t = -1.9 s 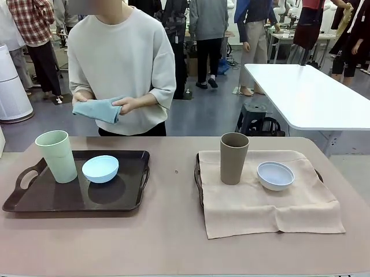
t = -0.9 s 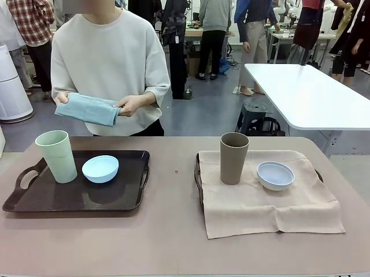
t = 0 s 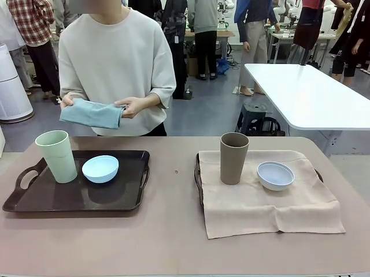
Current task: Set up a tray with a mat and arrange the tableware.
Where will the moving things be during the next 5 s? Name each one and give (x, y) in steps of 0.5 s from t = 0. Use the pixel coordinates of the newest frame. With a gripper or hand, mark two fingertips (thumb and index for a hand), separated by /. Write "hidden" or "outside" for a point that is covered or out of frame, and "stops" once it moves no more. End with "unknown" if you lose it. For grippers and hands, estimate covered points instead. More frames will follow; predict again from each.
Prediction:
teal cloth mat: (92, 113) (102, 110) (109, 111) (113, 113) (114, 114) (114, 115) (114, 116) (112, 117) (112, 118) (117, 111) (114, 90)
hand on the left: (72, 104)/(67, 109) (84, 104)/(78, 108) (93, 114)/(86, 124) (103, 99)/(103, 105) (105, 94)/(106, 99) (105, 94)/(105, 100) (102, 95)/(101, 101) (95, 96)/(92, 101) (86, 96)/(82, 100) (67, 83)/(66, 89) (56, 57)/(60, 63)
hand on the right: (114, 103)/(119, 111) (121, 98)/(126, 107) (114, 91)/(121, 97) (114, 89)/(118, 96) (113, 89)/(115, 97) (111, 89)/(111, 98) (114, 90)/(114, 99) (124, 94)/(125, 101) (139, 95)/(139, 101) (166, 86)/(163, 93) (176, 83)/(173, 90)
robot's right gripper: outside outside outside outside (351, 85)/(324, 63) (273, 92)/(242, 80) (257, 100)/(229, 88) (258, 97)/(230, 85) (246, 103)/(218, 91) (197, 111)/(169, 103) (174, 118)/(147, 118)

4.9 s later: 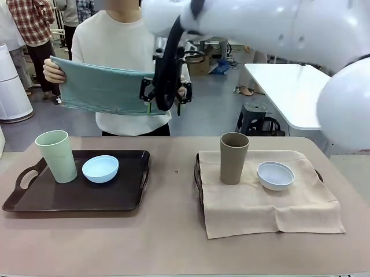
teal cloth mat: (116, 89) (106, 91) (104, 93) (111, 95) (113, 96) (114, 97) (113, 95) (109, 95) (105, 94) (105, 95) hidden
hand on the left: (54, 60)/(59, 67) (63, 44)/(67, 50) (79, 37)/(81, 42) (98, 45)/(100, 50) (93, 56)/(97, 61) (87, 63)/(90, 67) (80, 55)/(84, 59) outside outside outside outside
hand on the right: (179, 80)/(175, 87) (168, 95)/(164, 102) (143, 87)/(139, 95) (106, 53)/(103, 62) outside outside outside outside (109, 55)/(102, 58) (110, 57)/(103, 60) (113, 63)/(107, 68)
robot's left gripper: outside outside outside outside/(4, 138) (5, 158)/(21, 141) (8, 156)/(27, 141) stops
robot's right gripper: (178, 115)/(151, 113) (169, 123)/(142, 124) (168, 129)/(140, 131) (154, 149)/(127, 152) (144, 160)/(118, 164) (140, 165)/(113, 169) (138, 166)/(111, 169) (117, 156)/(88, 160) (115, 151)/(86, 156) (121, 153)/(93, 159) (126, 155)/(99, 160)

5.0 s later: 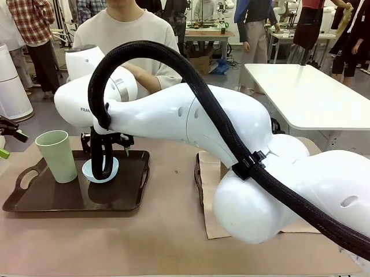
light green cup: (57, 156) (57, 156) (57, 156) (57, 156) (57, 156) (57, 156) (57, 156) (58, 156) (59, 156) (54, 152) (47, 145)
light blue bowl: (101, 168) (101, 168) (101, 168) (101, 168) (101, 168) (101, 168) (101, 169) (101, 169) (101, 169) (98, 166) (95, 161)
hand on the right: (113, 63)/(107, 68) (117, 70)/(110, 75) (118, 71)/(112, 76) (119, 78)/(113, 83) outside outside outside outside outside outside outside
robot's left gripper: (10, 156)/(28, 141) (17, 158)/(34, 143) (30, 162)/(44, 147) (34, 166)/(49, 151) (43, 167)/(57, 154) (47, 167)/(60, 154) (47, 168)/(61, 155) (55, 170)/(69, 157) (67, 167)/(70, 164) (63, 168)/(70, 161) (58, 169)/(69, 157)
robot's right gripper: (126, 155)/(99, 160) (128, 158)/(102, 162) (127, 158)/(101, 162) (127, 159)/(101, 162) (128, 160)/(102, 162) (127, 160)/(101, 162) (128, 163)/(102, 165) (128, 164)/(103, 166) (119, 167)/(111, 168) (116, 168)/(113, 168) (115, 165)/(114, 166)

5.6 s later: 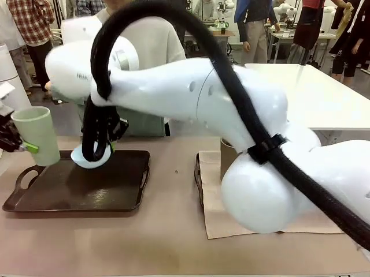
teal cloth mat: (119, 110) (116, 104) (100, 121) (73, 160) (78, 184) (80, 193) stops
light green cup: (38, 136) (19, 108) (9, 90) (6, 86) (7, 87) (7, 87) (7, 87) (7, 87) (7, 87) (17, 101) (29, 117)
light blue bowl: (91, 155) (79, 118) (62, 109) (59, 109) (59, 109) (59, 109) (59, 109) (59, 109) (59, 109) (68, 115) (79, 128)
hand on the left: (49, 83)/(51, 88) (49, 59)/(53, 70) outside (4, 146)/(1, 152) (15, 164)/(3, 171) (43, 152)/(37, 159) (49, 146)/(43, 153) (74, 134)/(70, 139) (94, 135)/(91, 139) outside outside
hand on the right: outside (161, 77)/(159, 85) (147, 99)/(146, 106) (135, 147)/(137, 154) (140, 164)/(146, 172) (145, 151)/(151, 160) (148, 147)/(153, 154) (150, 133)/(151, 138) (166, 133)/(167, 138) outside outside
robot's left gripper: (39, 150)/(52, 137) (19, 126)/(35, 113) (2, 104)/(18, 89) (4, 106)/(20, 91) (3, 106)/(19, 91) (3, 106)/(19, 91) (3, 106)/(19, 91) (3, 106)/(19, 91) (3, 106)/(19, 91) (11, 113)/(27, 99) (39, 145)/(52, 130)
robot's right gripper: (112, 149)/(110, 149) (105, 114)/(103, 114) (89, 109)/(87, 109) (89, 109)/(87, 109) (89, 109)/(87, 109) (89, 109)/(87, 109) (89, 109)/(87, 109) (89, 109)/(87, 109) (89, 109)/(87, 109) (95, 111)/(93, 111) (104, 129)/(102, 129)

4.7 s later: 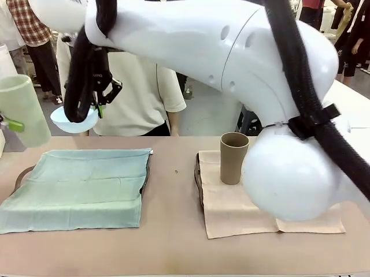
light green cup: (24, 110) (33, 122) (38, 130) (37, 132) (43, 139) (48, 146) (53, 152) (53, 152) (56, 156) stops
light blue bowl: (75, 118) (83, 134) (88, 144) (90, 147) (93, 154) (96, 161) (99, 166) stops
robot's left gripper: (24, 128)/(39, 114) (43, 147)/(54, 133) (43, 147)/(54, 133) (39, 149)/(50, 135) (43, 163)/(56, 149) (50, 165)/(61, 150) (56, 167)/(66, 152) (56, 168)/(66, 153) (59, 171)/(69, 157) (59, 173)/(70, 157) (56, 171)/(66, 155)
robot's right gripper: (100, 117)/(98, 117) (106, 135)/(104, 135) (110, 141)/(109, 141) (114, 146)/(113, 146) (114, 157)/(113, 157) (115, 163)/(114, 163) (117, 165)/(116, 166) (118, 167)/(116, 167) (117, 166)/(116, 166) (128, 165)/(108, 168) (130, 161)/(110, 164)

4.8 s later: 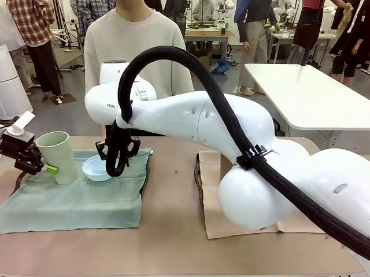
robot's left gripper: (58, 172)/(68, 156) (51, 170)/(62, 155) (35, 170)/(49, 154) (11, 156)/(19, 141) (5, 146)/outside (3, 141)/outside (1, 142)/outside (1, 142)/outside (0, 140)/outside (6, 144)/outside (36, 126)/(12, 119)
robot's right gripper: (127, 166)/(112, 168) (133, 154)/(107, 158) (133, 142)/(105, 145) (132, 128)/(101, 132) (132, 118)/(98, 123) (137, 113)/(99, 121) (137, 114)/(99, 121) (137, 114)/(99, 121) (146, 112)/(109, 121) (212, 90)/(175, 99) (271, 115)/(226, 118)

